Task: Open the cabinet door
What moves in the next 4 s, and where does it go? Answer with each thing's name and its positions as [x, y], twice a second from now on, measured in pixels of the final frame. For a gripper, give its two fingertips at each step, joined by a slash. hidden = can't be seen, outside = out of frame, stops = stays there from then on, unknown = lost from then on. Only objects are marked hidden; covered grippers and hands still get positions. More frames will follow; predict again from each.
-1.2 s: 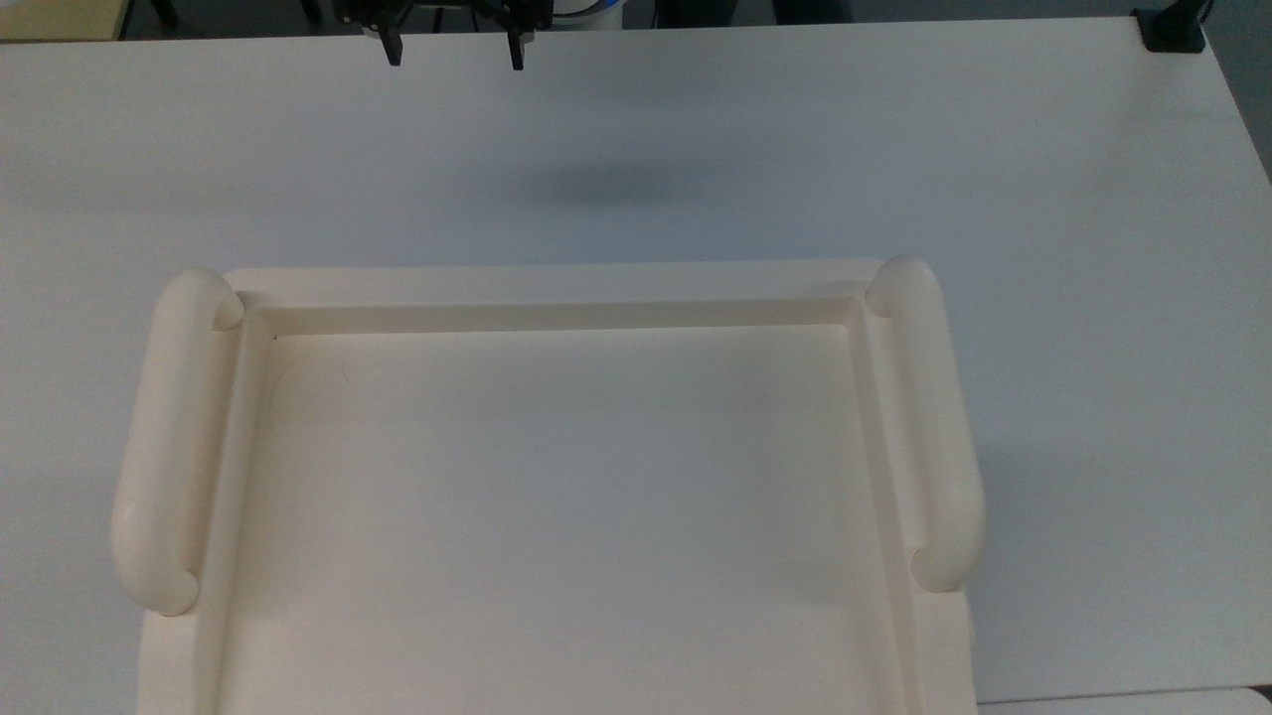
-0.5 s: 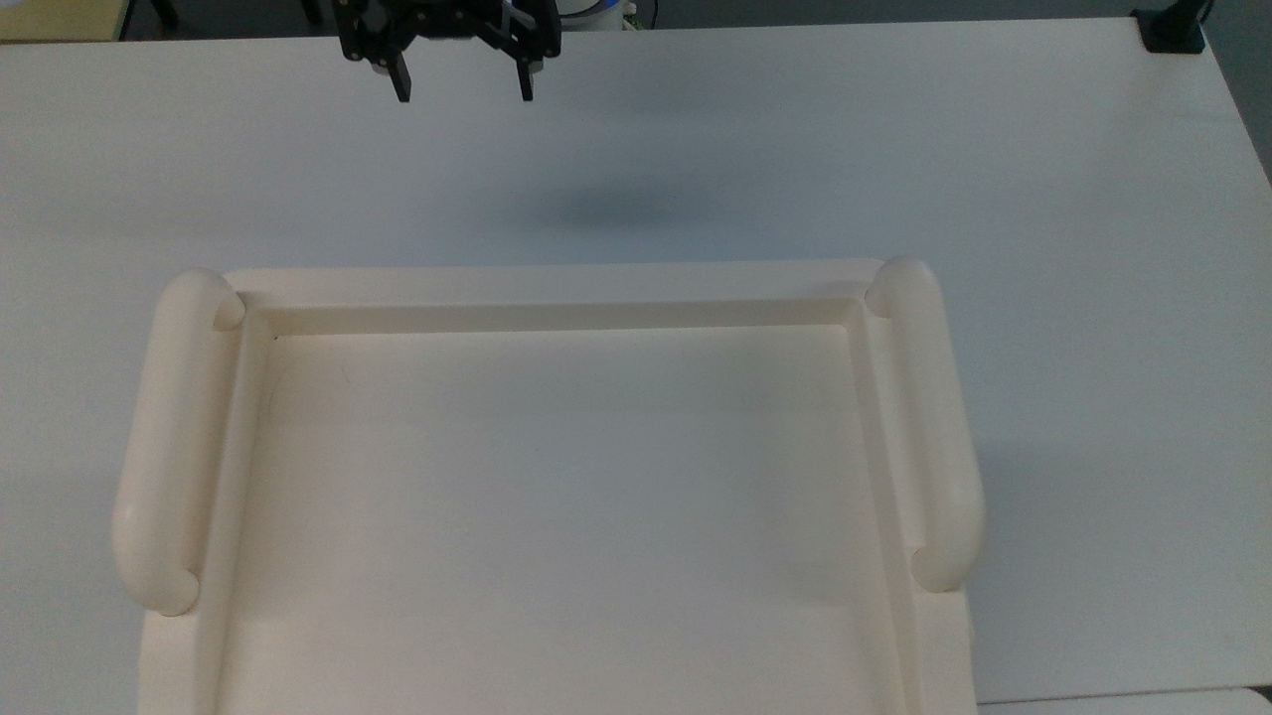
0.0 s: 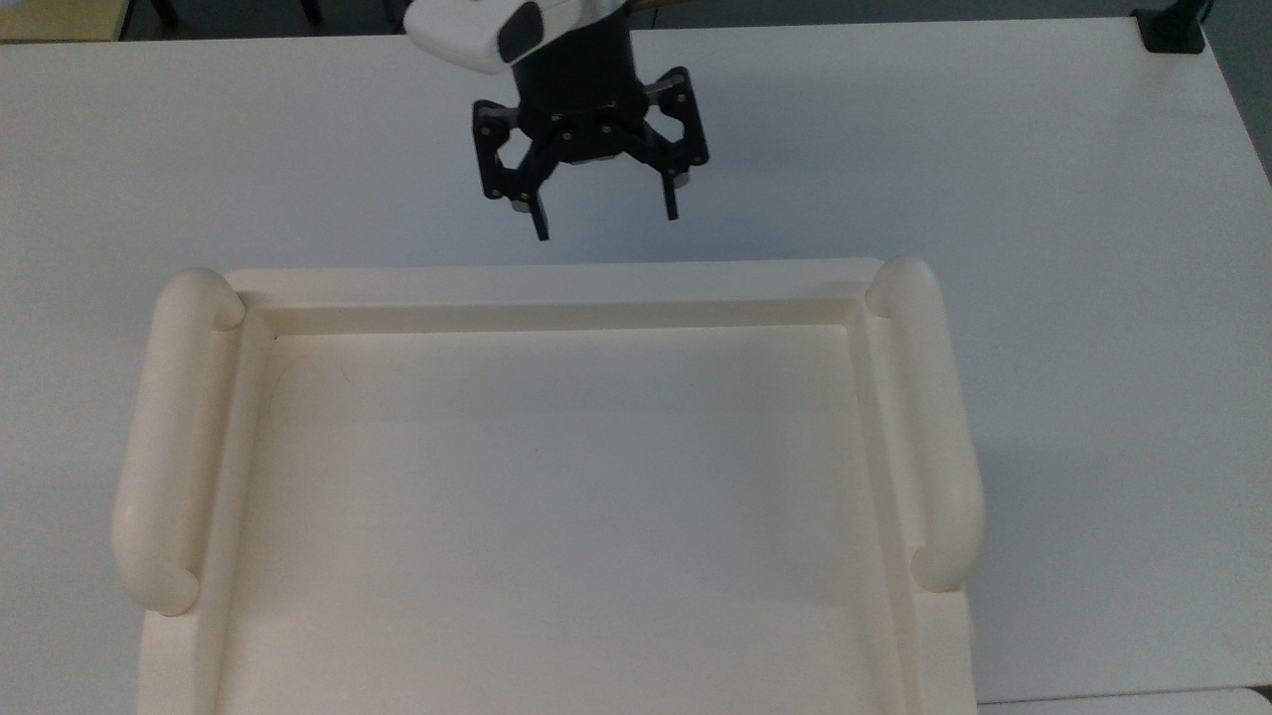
cream cabinet door: hidden hidden hidden hidden hidden hidden [545, 284] [521, 257] [501, 239]
gripper: [556, 234]/[676, 216] [694, 300]/[826, 276] [719, 330]/[807, 318] [728, 340]/[778, 334] [747, 338]/[768, 336] [735, 280]/[755, 278] [552, 109]/[633, 105] [417, 17]/[527, 24] [412, 21]/[520, 30]

